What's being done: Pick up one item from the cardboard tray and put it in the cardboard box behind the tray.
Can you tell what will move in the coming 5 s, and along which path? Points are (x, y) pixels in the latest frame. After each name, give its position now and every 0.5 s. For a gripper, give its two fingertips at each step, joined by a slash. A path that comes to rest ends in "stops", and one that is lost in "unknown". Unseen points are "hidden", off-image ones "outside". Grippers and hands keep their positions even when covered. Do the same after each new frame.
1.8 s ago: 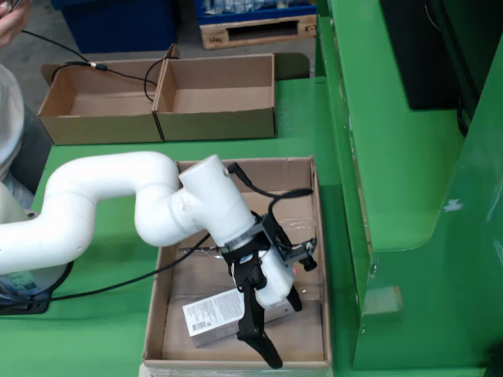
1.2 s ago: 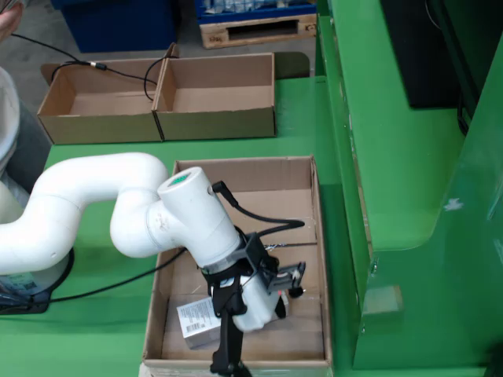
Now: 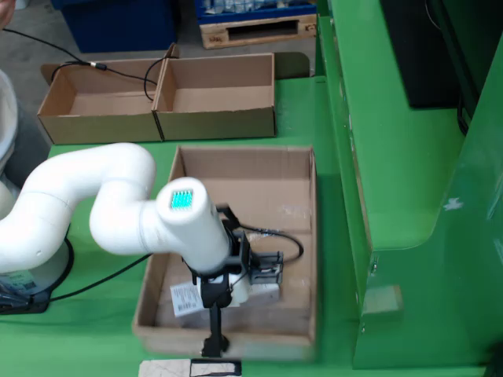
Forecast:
white product carton: (226, 297) (225, 267) stops
large cardboard tray: (232, 247) (232, 222) stops
robot's right gripper: (233, 266)/(224, 339) (228, 241)/(221, 312) (228, 241)/(221, 312) (228, 241)/(221, 312) (228, 241)/(221, 312) (222, 233)/(217, 305) (203, 212)/(201, 286) (203, 212)/(200, 286) (199, 208)/(198, 281) (193, 196)/(196, 267) (192, 196)/(195, 266)

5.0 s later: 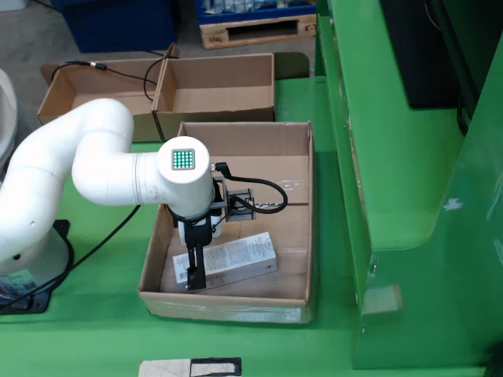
white product carton: (225, 263) (225, 263) (225, 264) (226, 267) (226, 269) (226, 269) (226, 266) (226, 264) (226, 262) (226, 262) (218, 252)
robot's right gripper: (192, 196)/(195, 266) (198, 197)/(202, 267) (214, 210)/(218, 278) (226, 214)/(229, 282) (230, 217)/(232, 284) (230, 219)/(233, 282) (231, 234)/(232, 277) (232, 244)/(232, 270) (232, 243)/(233, 270) (232, 243)/(233, 270) (225, 238)/(226, 265)

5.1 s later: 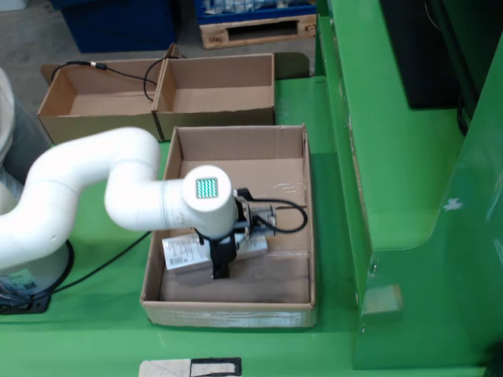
white product carton: (215, 250) (195, 233) (193, 222) (197, 203) (207, 177) (205, 159) (200, 144) (194, 134) (199, 111) (212, 86) (235, 43)
robot's right gripper: (221, 232)/(223, 259) (202, 215)/(205, 243) (198, 201)/(201, 229) (206, 183)/(210, 211) (214, 160)/(220, 189) (214, 137)/(221, 167) (198, 127)/(208, 155) (197, 118)/(211, 141) (197, 105)/(213, 124) (208, 82)/(226, 95) (236, 30)/(254, 28)

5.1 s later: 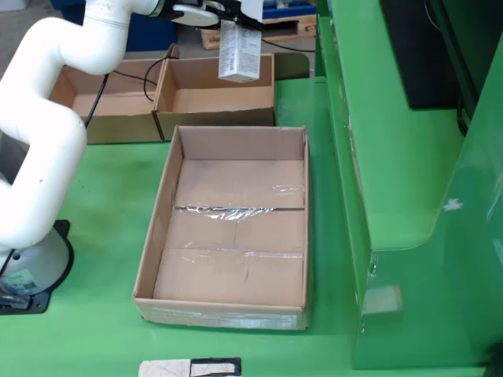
white product carton: (240, 33) (229, 30) (227, 41) (232, 70) (237, 93) (238, 94) (238, 96) stops
robot's right gripper: (237, 29)/(255, 26) (226, 29)/(241, 23) (222, 40)/(237, 33) (232, 81)/(247, 75) (237, 101)/(252, 95) (237, 101)/(252, 95) (235, 101)/(252, 93) (224, 103)/(253, 90) (216, 106)/(253, 89) stops

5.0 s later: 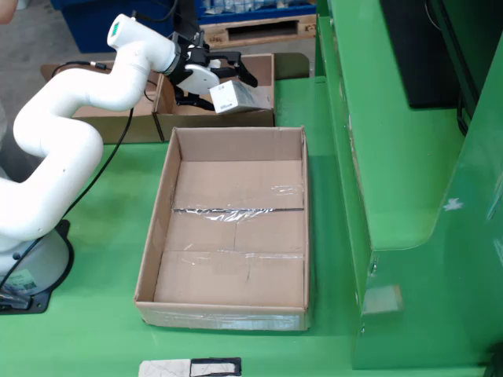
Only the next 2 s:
robot's right gripper: (216, 106)/(252, 89) (216, 106)/(252, 89) (218, 109)/(256, 91) (221, 90)/(259, 71) (214, 58)/(251, 37)

